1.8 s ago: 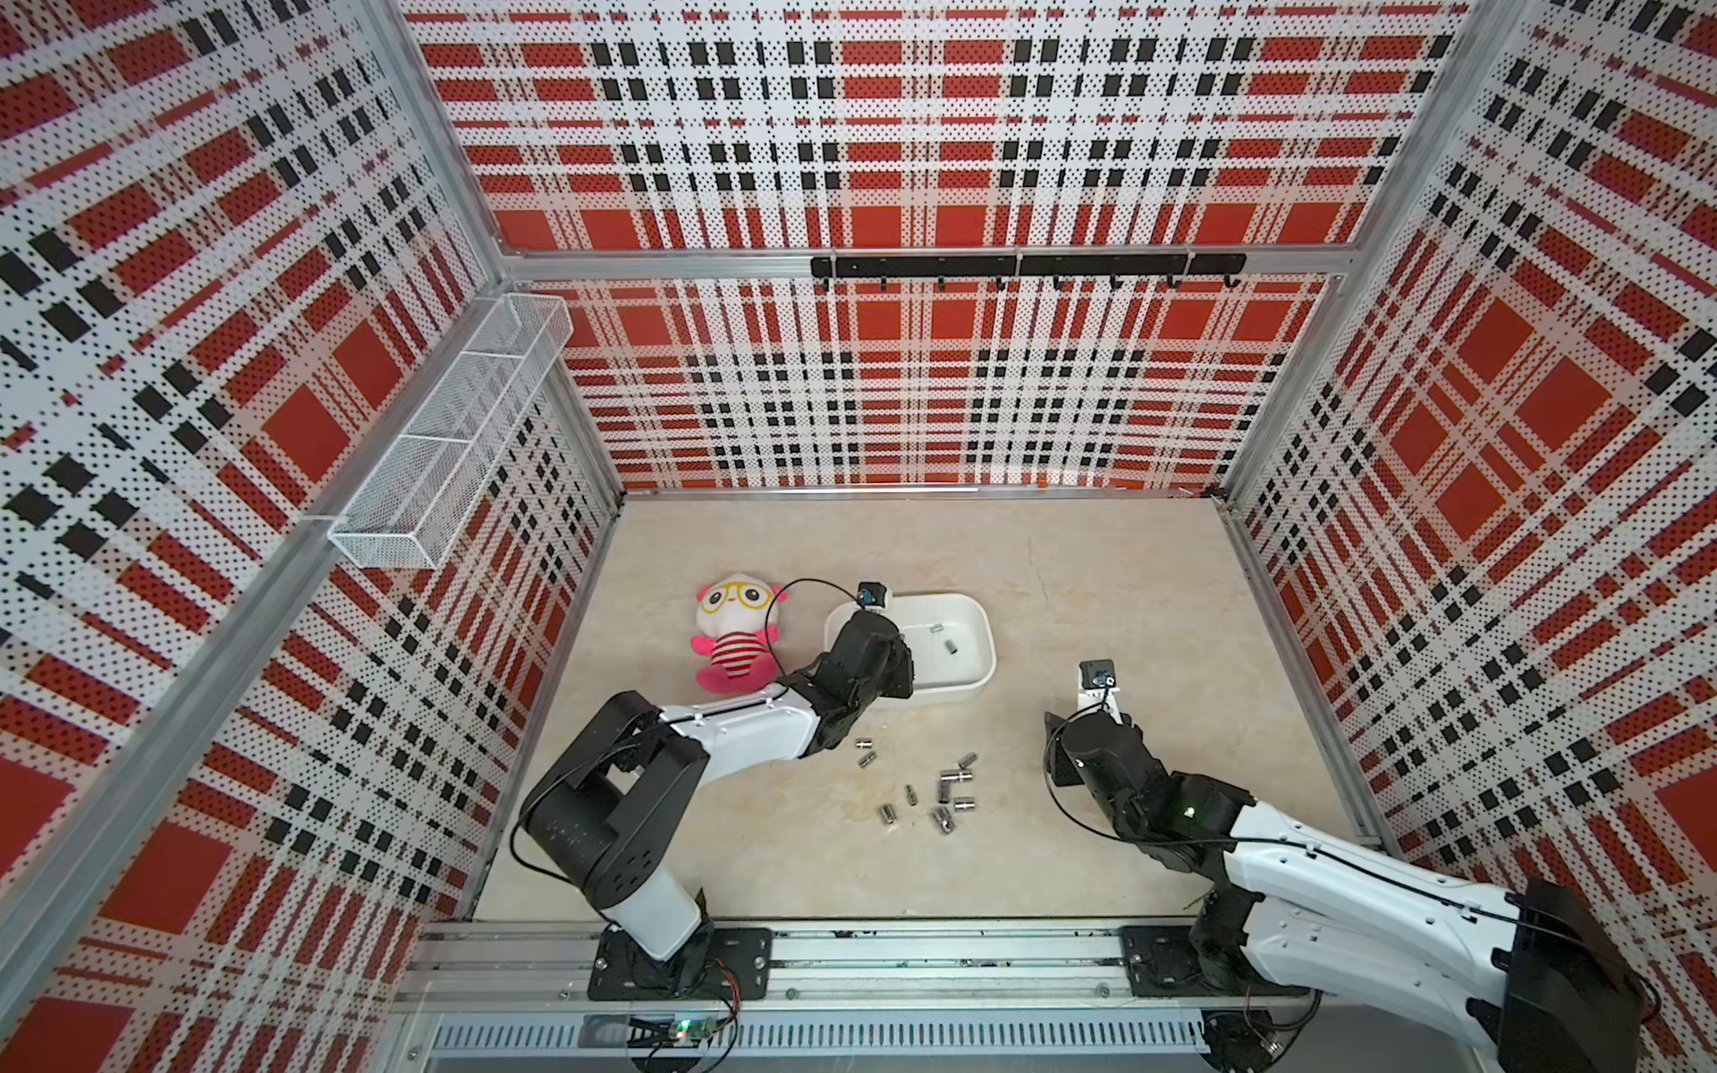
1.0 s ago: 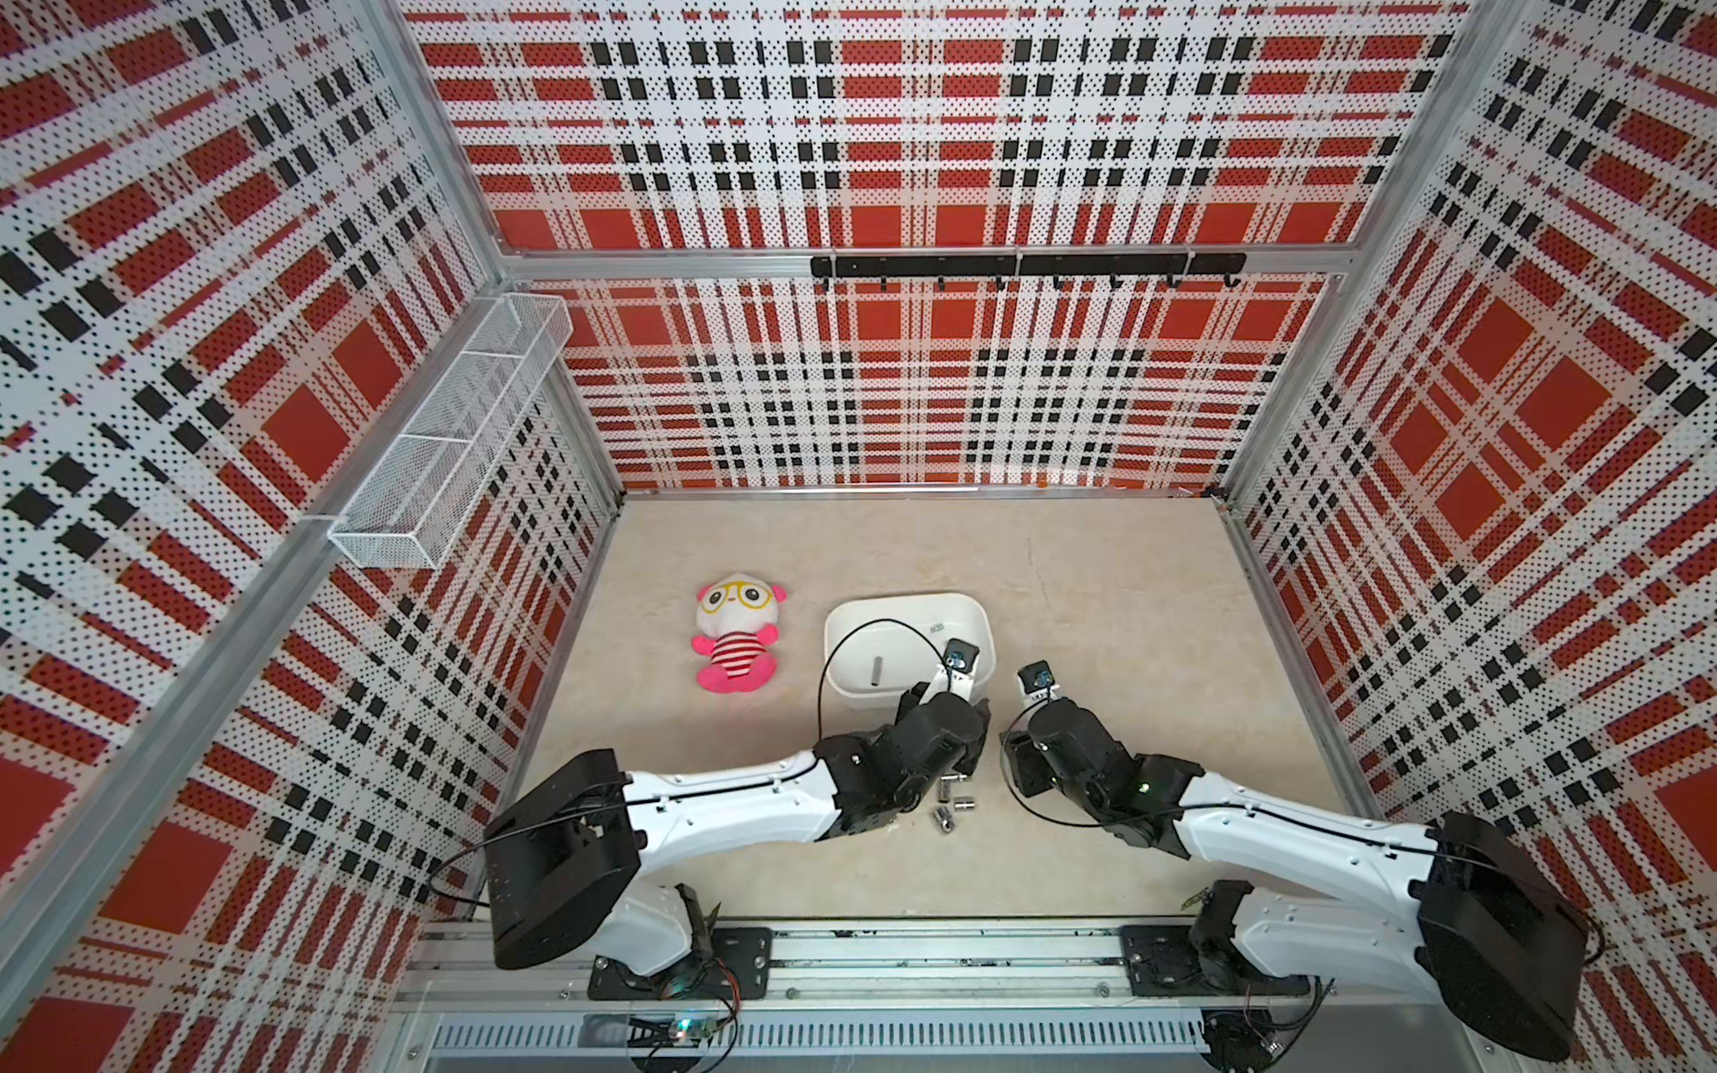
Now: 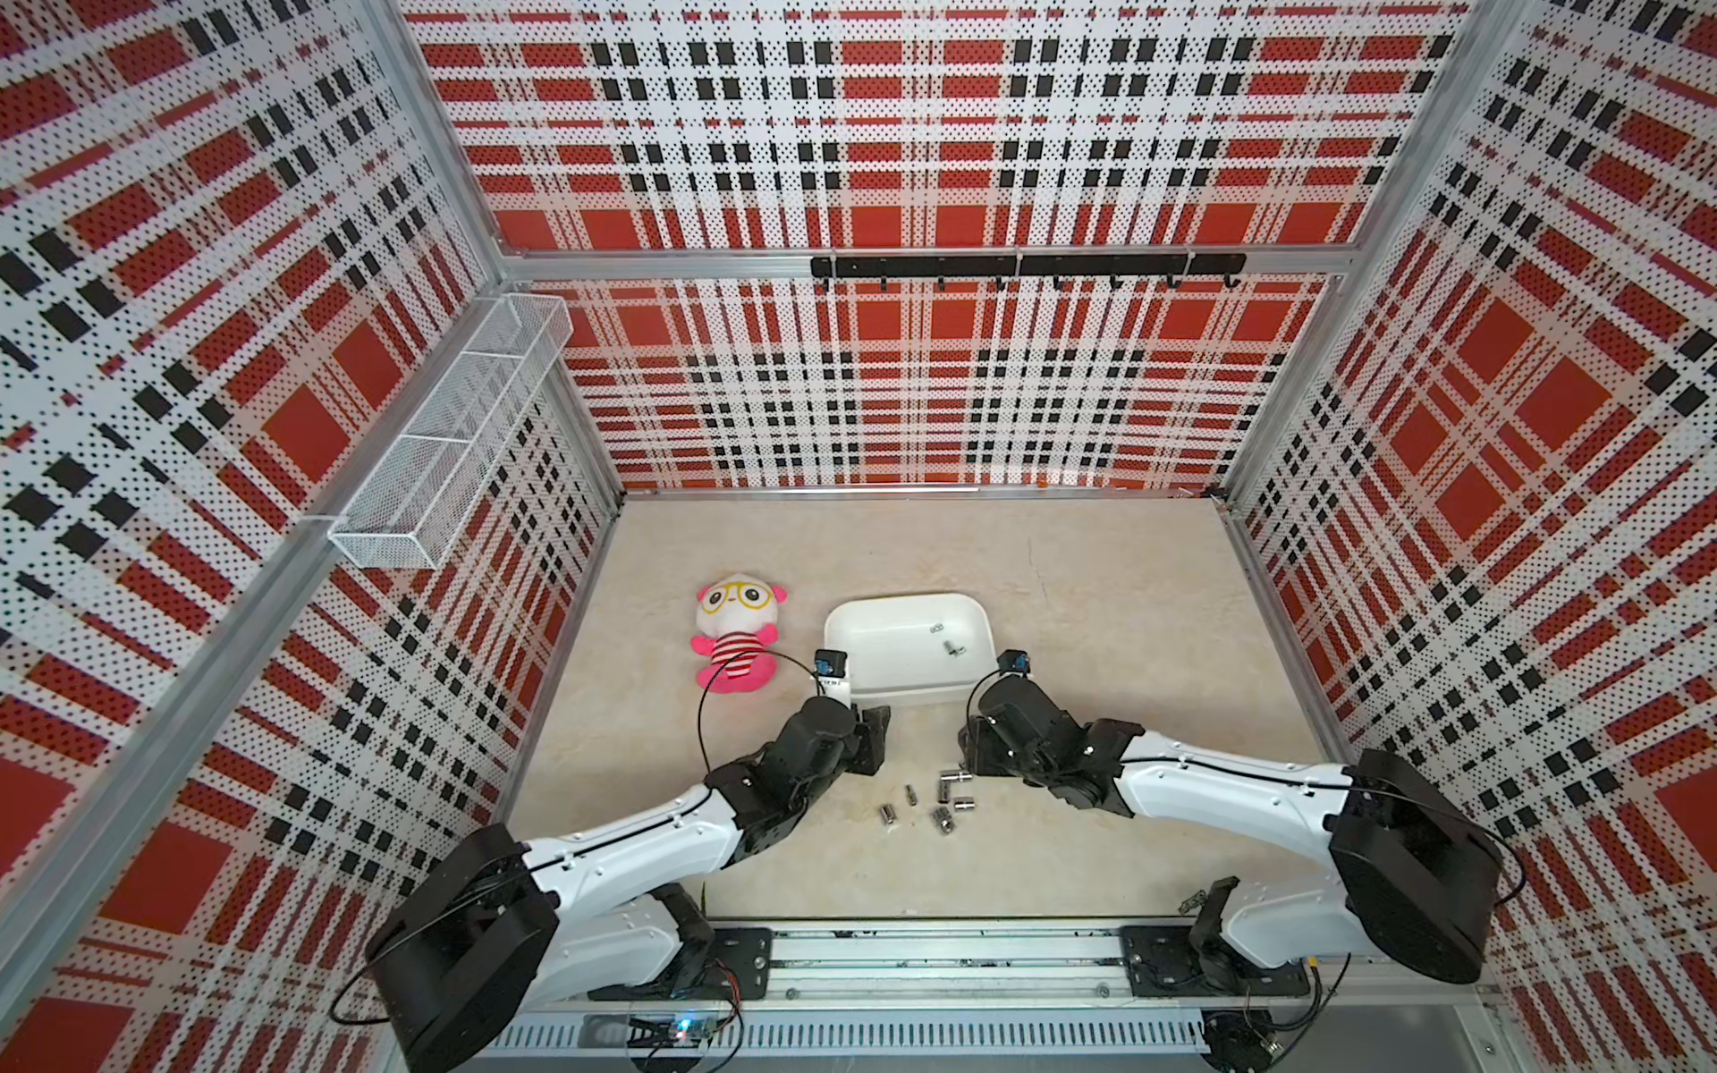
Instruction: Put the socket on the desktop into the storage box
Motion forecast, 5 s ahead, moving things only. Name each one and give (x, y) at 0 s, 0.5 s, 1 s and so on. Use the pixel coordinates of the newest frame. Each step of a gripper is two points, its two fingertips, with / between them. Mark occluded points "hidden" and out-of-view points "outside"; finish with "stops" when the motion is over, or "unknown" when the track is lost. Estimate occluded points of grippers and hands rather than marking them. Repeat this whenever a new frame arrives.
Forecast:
robot's right gripper: (959, 738)/(989, 740) (951, 749)/(981, 761) (954, 743)/(981, 757) (959, 752)/(980, 763) (960, 752)/(974, 759) (959, 742)/(970, 747) (970, 725)/(981, 728) (984, 733)/(999, 733) (989, 736)/(998, 735) (992, 718)/(1001, 717) (920, 636)/(928, 635)

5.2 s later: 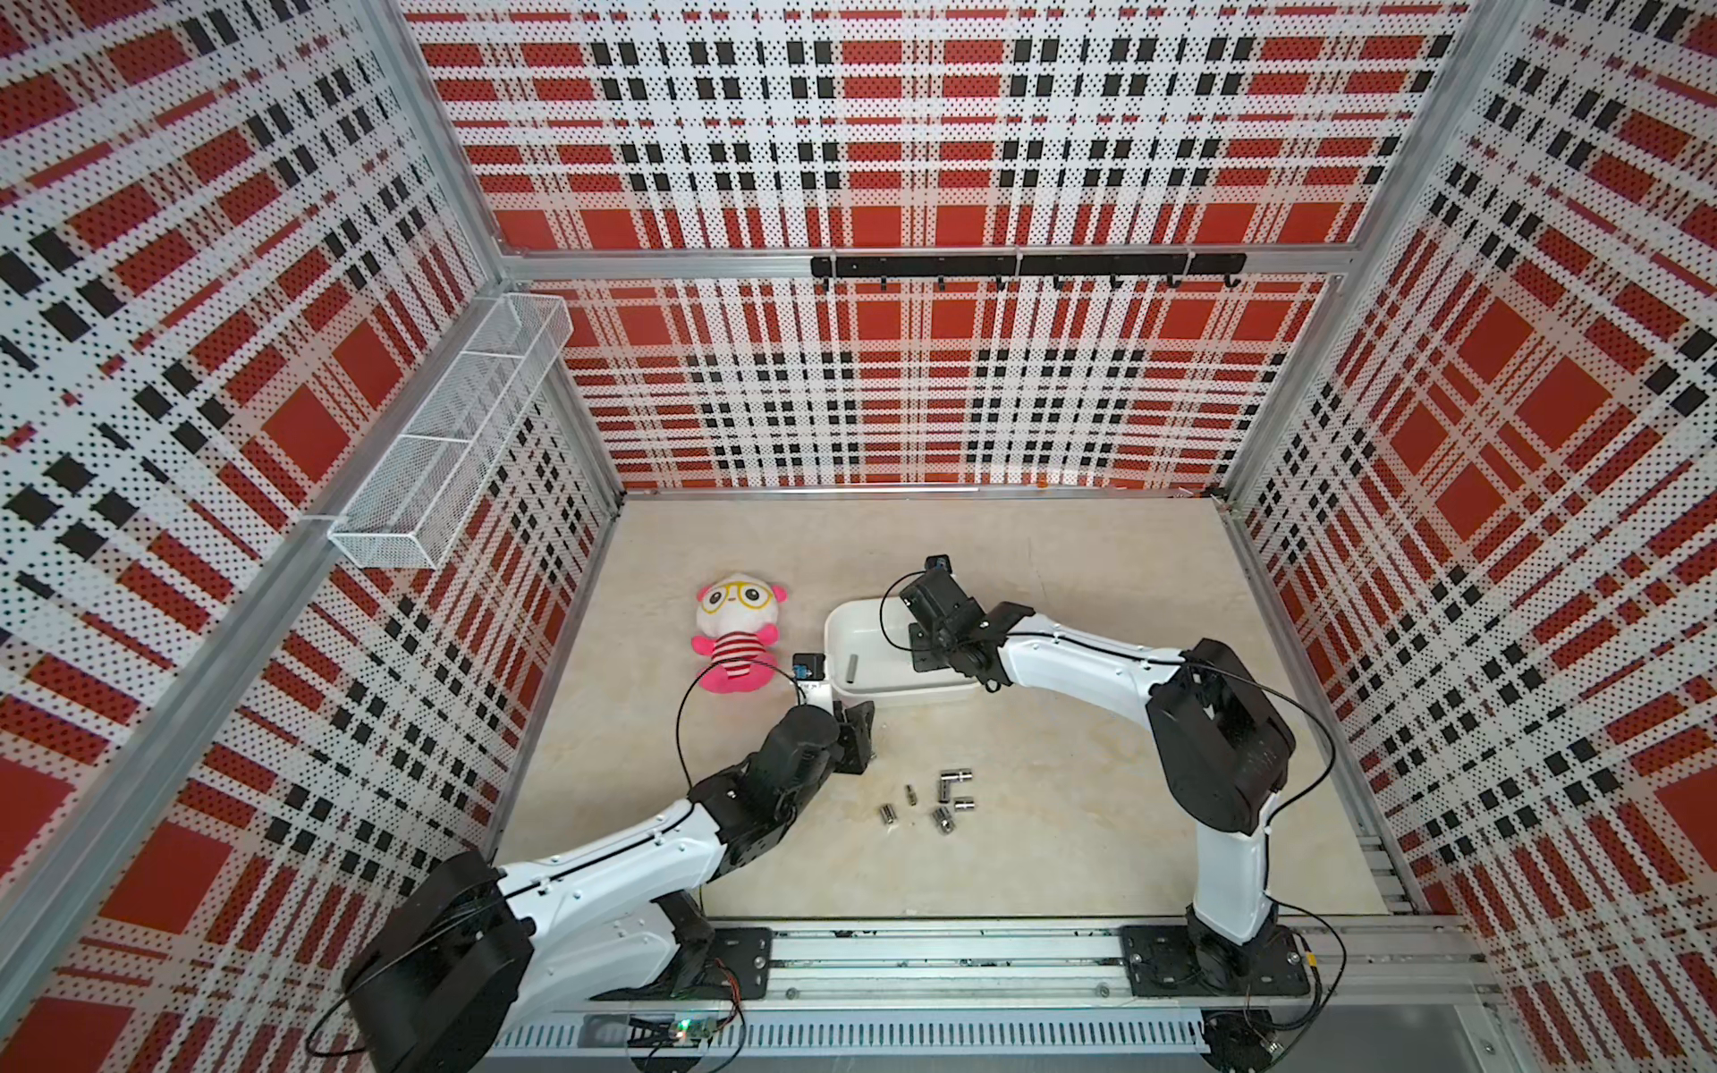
robot's left gripper: (840, 705)/(872, 707) (844, 709)/(876, 712) (865, 717)/(897, 724) (871, 717)/(904, 725) (868, 712)/(901, 720) (868, 711)/(901, 718) (868, 711)/(901, 718) (868, 711)/(901, 718) (868, 711)/(901, 718) (857, 702)/(891, 708) (840, 699)/(874, 702)
robot's right gripper: (927, 640)/(936, 638) (934, 651)/(957, 647) (993, 723)/(1031, 709) (959, 769)/(983, 753) (960, 775)/(984, 759) (957, 776)/(982, 759) (953, 783)/(980, 764) (946, 783)/(975, 762) (945, 780)/(969, 763) (966, 758)/(976, 753) (972, 764)/(982, 759)

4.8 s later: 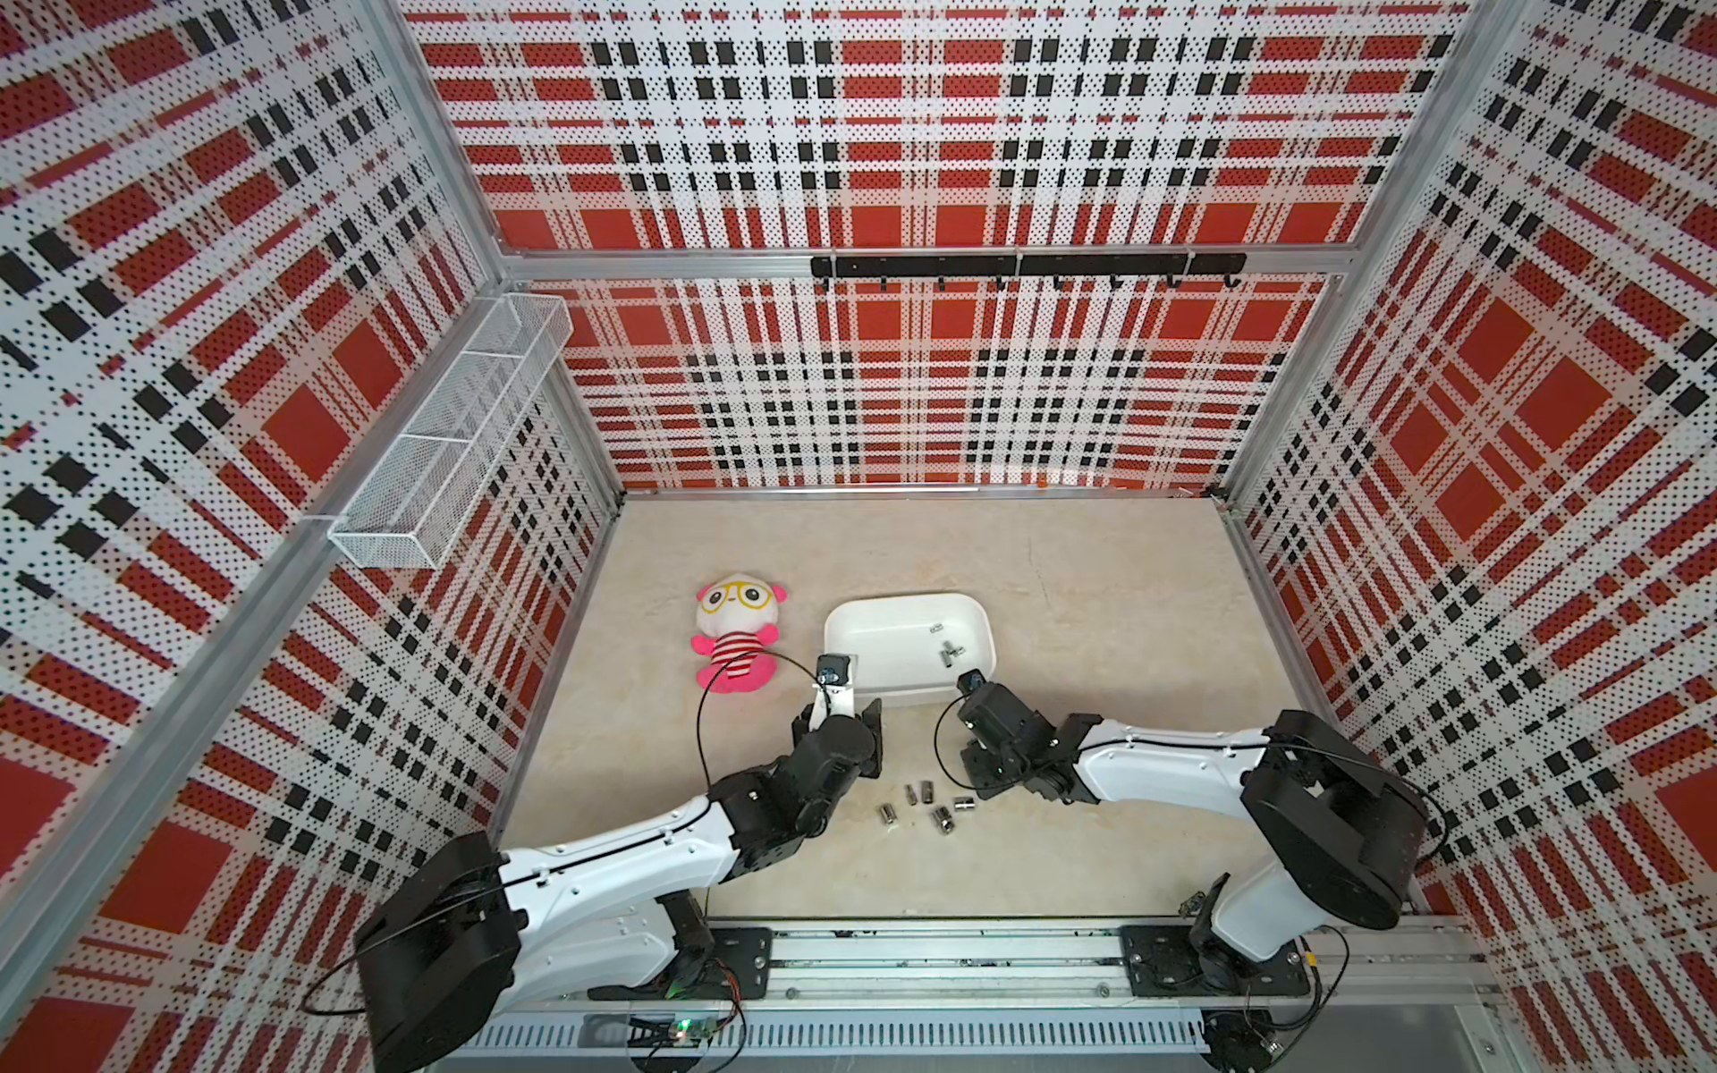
small silver socket: (947, 660) (947, 660) (947, 660) (933, 660) (918, 660) (903, 660) (886, 662) (868, 664) stops
robot's left gripper: (844, 700)/(878, 704) (837, 699)/(871, 702) (829, 699)/(863, 701) (839, 700)/(873, 703) (840, 701)/(874, 705) (844, 700)/(878, 705) (865, 717)/(898, 726) (878, 722)/(911, 733) (873, 719)/(906, 729) stops
robot's right gripper: (973, 760)/(984, 754) (973, 758)/(983, 753) (956, 696)/(967, 692) (924, 633)/(935, 631) (931, 642)/(952, 639) (977, 670)/(1011, 662) (978, 808)/(1011, 784) (969, 819)/(997, 797) (962, 818)/(989, 797) (955, 812)/(978, 794) (961, 801)/(982, 787)

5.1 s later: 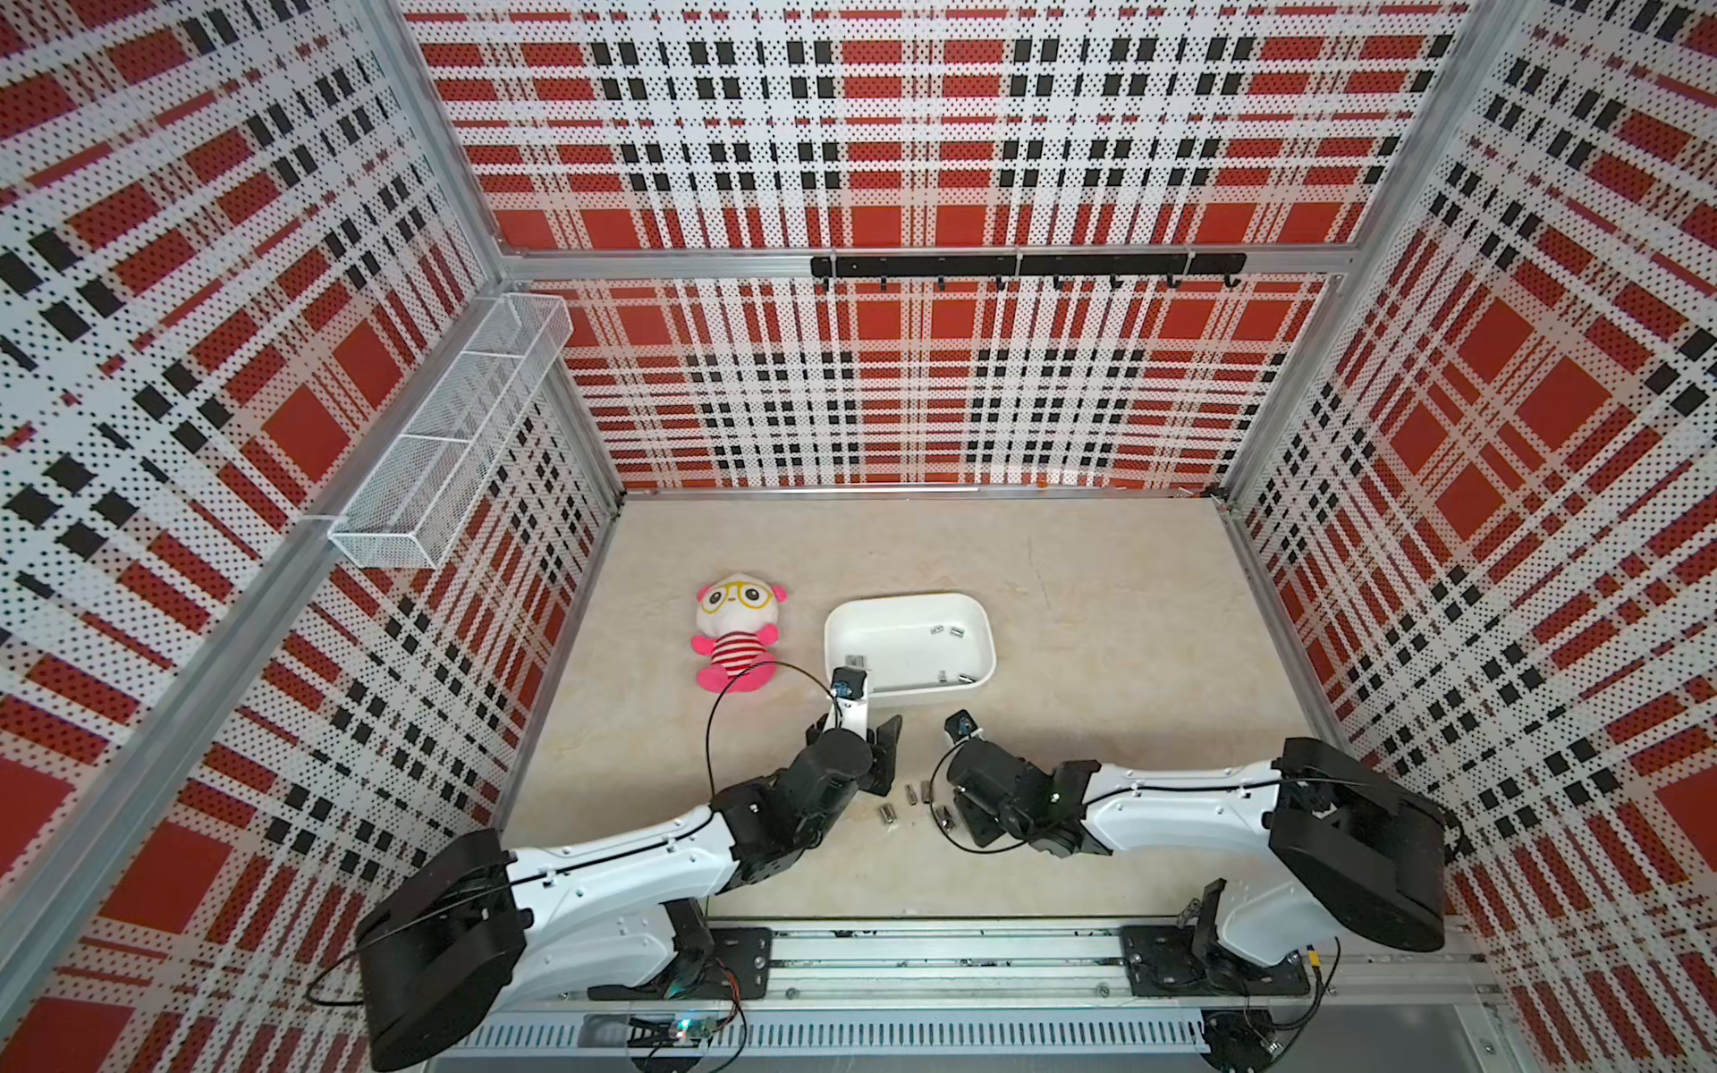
robot's right gripper: (962, 799)/(983, 785) (960, 781)/(981, 770) (950, 772)/(975, 759) (950, 745)/(977, 738) (954, 729)/(981, 724) (946, 718)/(972, 714) (943, 710)/(965, 707) (946, 709)/(964, 707) (976, 727)/(993, 725) (948, 611)/(966, 611) (941, 629)/(958, 629)

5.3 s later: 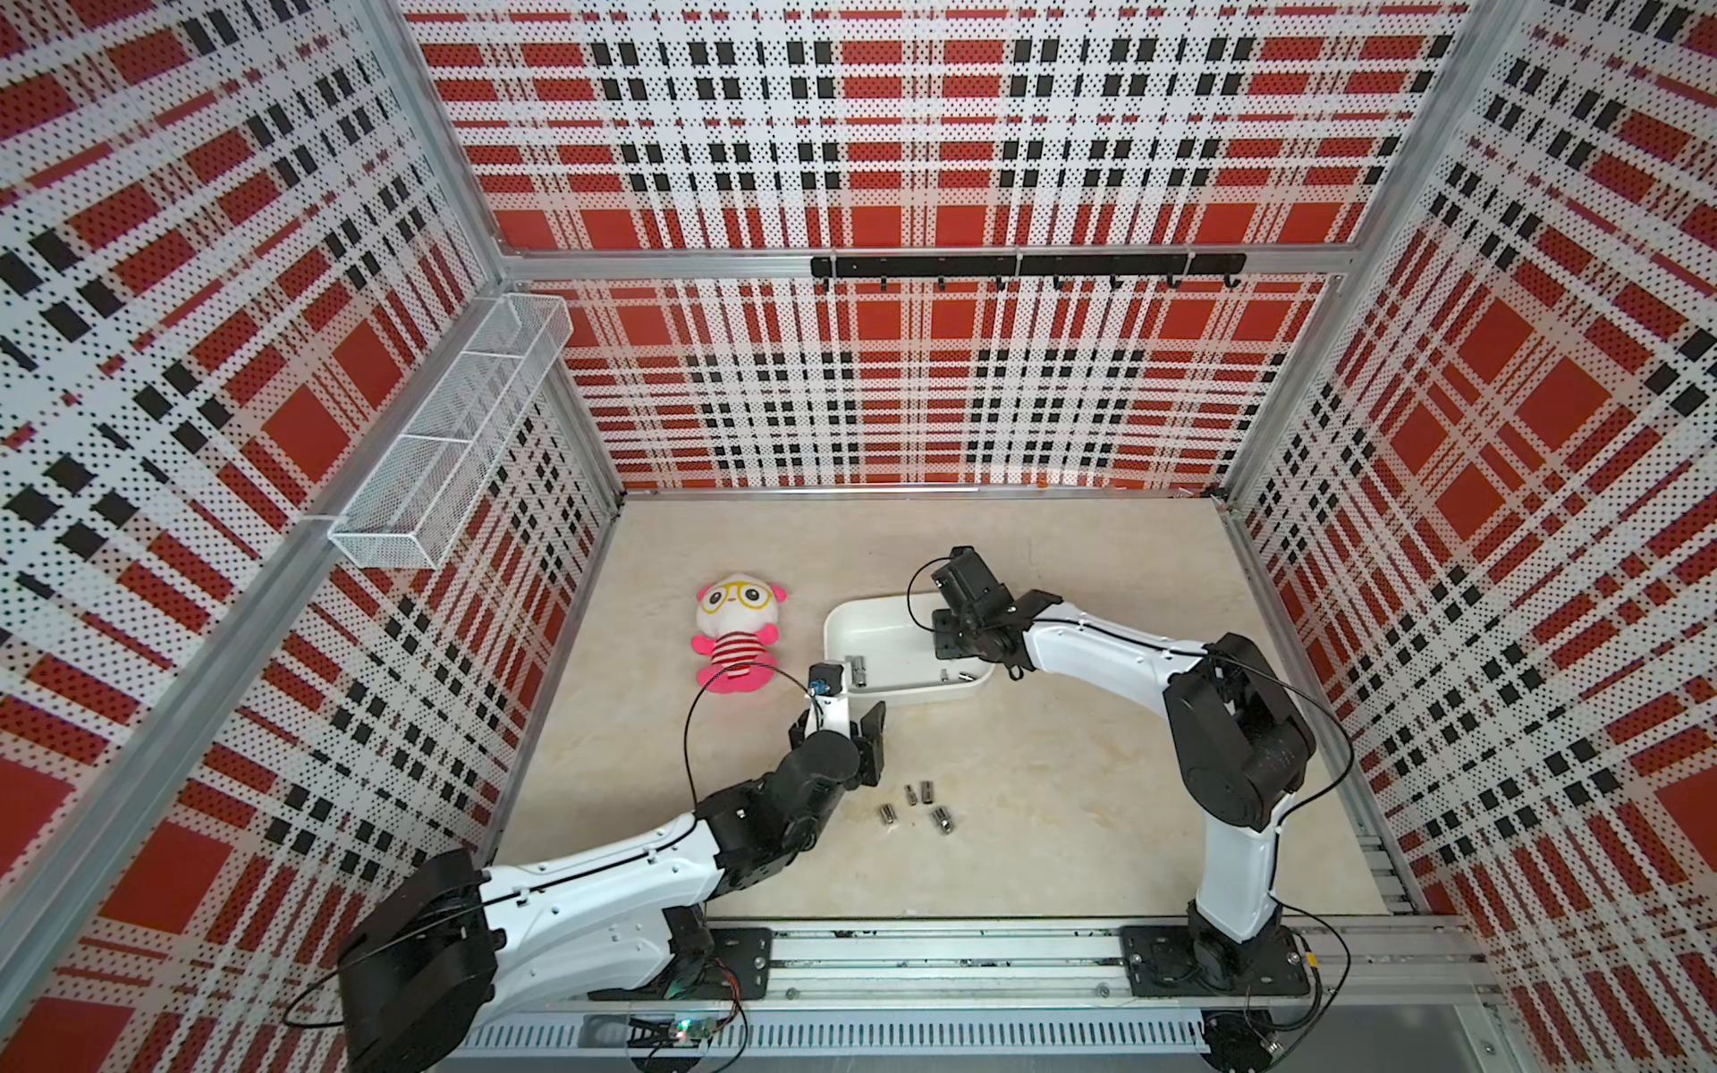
robot's left gripper: (847, 701)/(883, 707) (851, 707)/(887, 714) (860, 713)/(896, 722) (844, 712)/(880, 718) (843, 737)/(870, 741) (844, 740)/(877, 744) (841, 753)/(872, 758) (851, 758)/(878, 764) (864, 761)/(876, 764) (875, 762)/(884, 765) (917, 747)/(926, 750)
robot's right gripper: (938, 631)/(967, 629) (960, 632)/(995, 628) (1020, 671)/(1082, 665) (1024, 709)/(1082, 700) (1029, 728)/(1085, 719) (1030, 728)/(1085, 722) stops

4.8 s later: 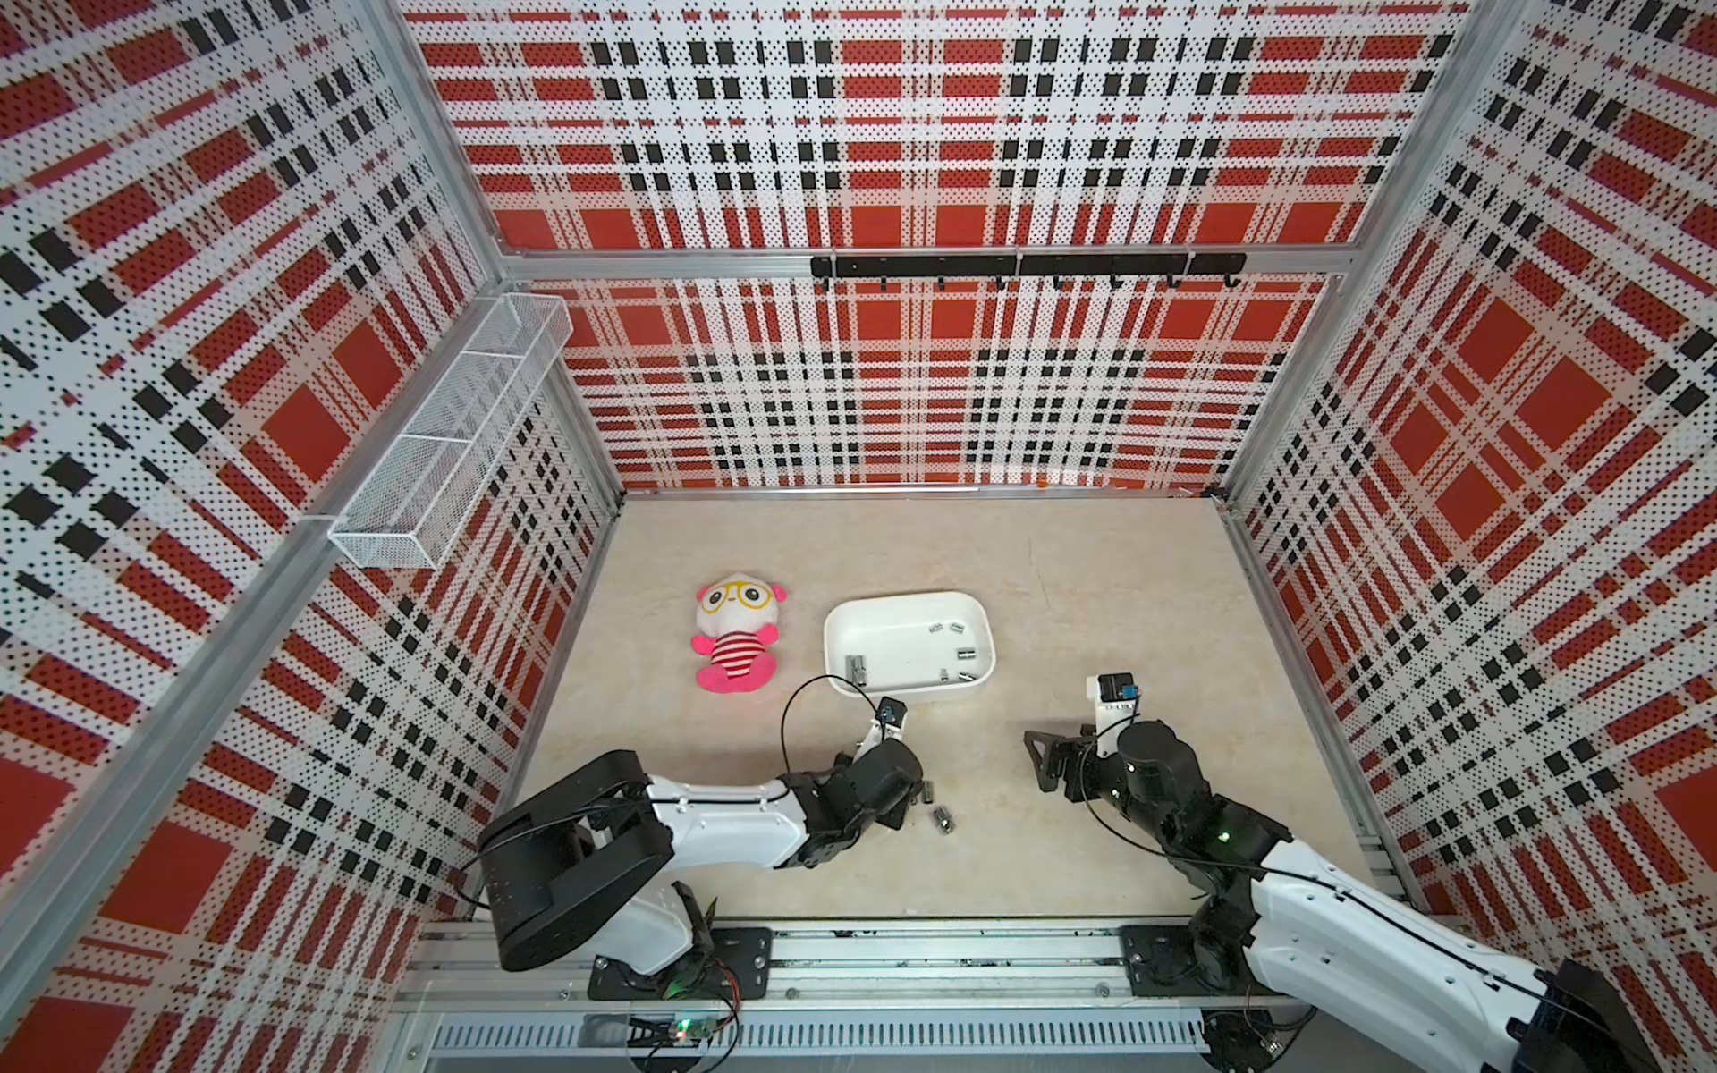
robot's left gripper: (888, 767)/(896, 770) (917, 681)/(926, 682) (907, 648)/(923, 648) (905, 667)/(946, 675) (864, 742)/(900, 754) (835, 733)/(871, 738) (836, 728)/(872, 732) stops
robot's right gripper: (1027, 736)/(1082, 730) (1025, 739)/(1078, 733) (1019, 745)/(1072, 738) (986, 769)/(1025, 751) (946, 835)/(979, 803) (928, 833)/(957, 805) (939, 828)/(965, 805) (952, 815)/(966, 804) (974, 772)/(990, 764) (960, 658)/(976, 655) (917, 641)/(933, 637)

